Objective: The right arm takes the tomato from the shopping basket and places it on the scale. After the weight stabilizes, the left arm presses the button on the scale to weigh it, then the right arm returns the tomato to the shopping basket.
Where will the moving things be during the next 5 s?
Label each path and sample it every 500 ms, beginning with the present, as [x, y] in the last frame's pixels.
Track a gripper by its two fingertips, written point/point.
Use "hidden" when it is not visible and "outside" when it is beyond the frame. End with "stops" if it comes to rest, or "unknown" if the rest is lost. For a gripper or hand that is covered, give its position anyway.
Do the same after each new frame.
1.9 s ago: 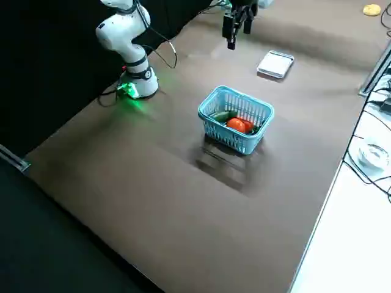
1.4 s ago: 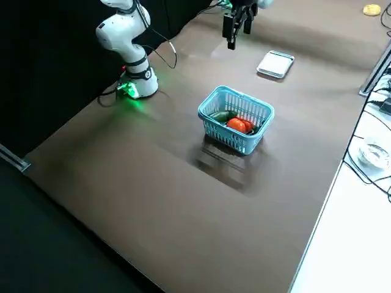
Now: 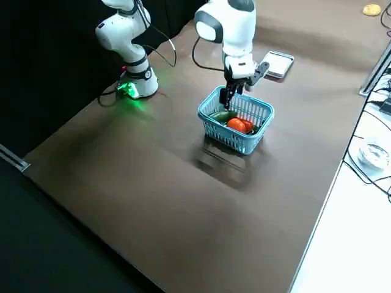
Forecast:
red tomato: [236, 126] [236, 126] [237, 126] [237, 126] [239, 125] [240, 120] [242, 109] [252, 88] [266, 61] [274, 51] [276, 55]
left black gripper: [225, 108]/[239, 94] [226, 115]/[240, 102] [227, 122]/[241, 109] [228, 127]/[242, 115] [230, 128]/[243, 118] [231, 124]/[244, 114] [232, 113]/[246, 104] [241, 92]/[255, 83] [257, 66]/[269, 57] [266, 57]/[277, 48] [269, 61]/[280, 52]

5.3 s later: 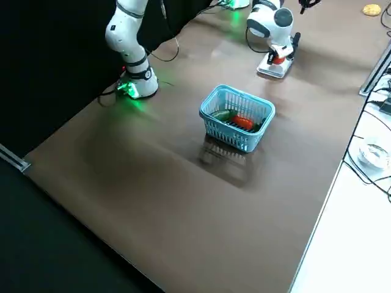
left black gripper: [270, 63]/[281, 54] [269, 66]/[280, 57] [269, 68]/[280, 58] [269, 69]/[280, 59] [270, 71]/[281, 59] [273, 69]/[282, 57] [276, 68]/[283, 55] [272, 64]/[278, 50] [258, 56]/[267, 42] [245, 47]/[256, 34] [239, 44]/[251, 30]
right black gripper: [301, 13]/[302, 14] [301, 14]/[302, 14] [300, 15]/[302, 15] [297, 18]/[298, 19] [293, 22]/[295, 23] [289, 27]/[291, 28] [286, 33]/[288, 33] [283, 38]/[285, 38] [282, 44]/[283, 44] [280, 50]/[282, 50] [279, 53]/[281, 53]

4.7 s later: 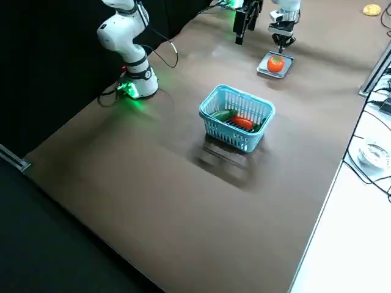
left black gripper: [239, 43]/[251, 30] [239, 44]/[251, 30] [239, 45]/[252, 30] [239, 44]/[252, 30] [239, 44]/[252, 29] [241, 43]/[253, 28] [242, 42]/[255, 27] [244, 42]/[256, 25] [251, 50]/[261, 32] [261, 62]/[268, 44] [270, 74]/[275, 56]
right black gripper: [279, 53]/[281, 53] [279, 53]/[280, 53] [278, 54]/[280, 54] [277, 54]/[279, 54] [277, 54]/[279, 54] [281, 49]/[283, 49] [288, 39]/[292, 40] [295, 30]/[300, 31] outside outside outside

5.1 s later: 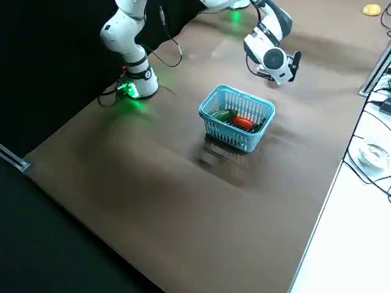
red tomato: hidden hidden hidden hidden hidden hidden hidden [253, 86] [250, 94] [245, 106] [240, 117]
left black gripper: [272, 78]/[277, 59] [273, 76]/[278, 59] [273, 74]/[278, 59] [273, 73]/[278, 60] [273, 71]/[277, 60] [269, 75]/[273, 64] [262, 82]/[266, 70] [255, 89]/[259, 77] [250, 99]/[254, 87] [245, 110]/[249, 99] [240, 120]/[245, 110]

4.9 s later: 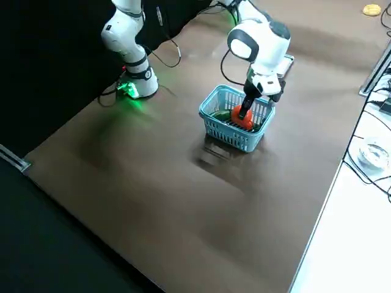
red tomato: [241, 115] [237, 121] [237, 123] stops
left black gripper: [241, 118]/[246, 108] [237, 125]/[242, 114] [239, 120]/[245, 107] [242, 115]/[249, 99] [243, 82]/[252, 65] [241, 57]/[252, 40] [234, 56]/[246, 39] [228, 54]/[239, 38] [224, 53]/[238, 37] [224, 52]/[239, 36] [225, 49]/[240, 34]

